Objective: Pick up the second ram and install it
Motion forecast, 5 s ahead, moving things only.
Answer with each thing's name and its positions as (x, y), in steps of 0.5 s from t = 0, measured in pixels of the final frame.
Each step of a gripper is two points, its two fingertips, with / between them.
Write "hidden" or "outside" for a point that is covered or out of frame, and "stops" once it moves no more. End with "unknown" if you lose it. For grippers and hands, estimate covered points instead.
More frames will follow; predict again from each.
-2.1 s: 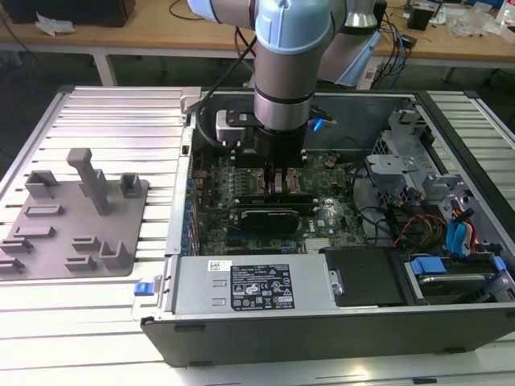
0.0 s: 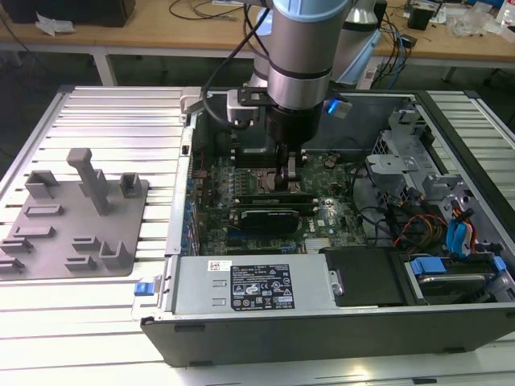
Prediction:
gripper: (278, 197)/(278, 197) (278, 197)/(278, 197) (279, 197)/(279, 197) (280, 197)/(280, 197) (281, 197)/(281, 197) (283, 197)/(283, 197) (285, 198)/(285, 198) (288, 198)/(288, 198) (294, 198)/(294, 198) (307, 198)/(307, 198) (306, 200)/(306, 200)

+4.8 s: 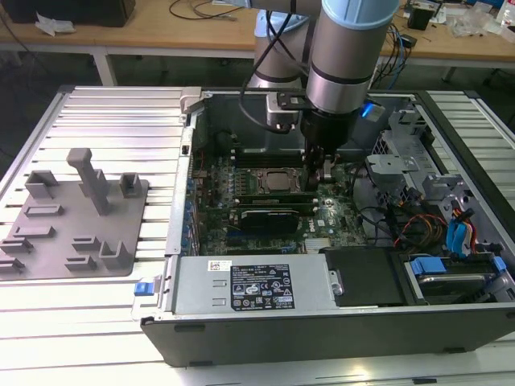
gripper: (307, 199)/(307, 199) (306, 200)/(306, 200) (306, 203)/(306, 203) (305, 204)/(305, 204) (306, 201)/(306, 201) (296, 201)/(296, 201) (273, 202)/(273, 202) (265, 203)/(265, 203) stops

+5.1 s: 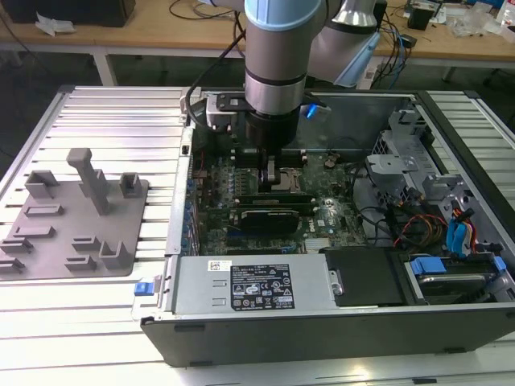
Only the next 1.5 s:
gripper: (261, 202)/(261, 202) (262, 200)/(262, 200) (272, 200)/(272, 200) (274, 200)/(274, 200)

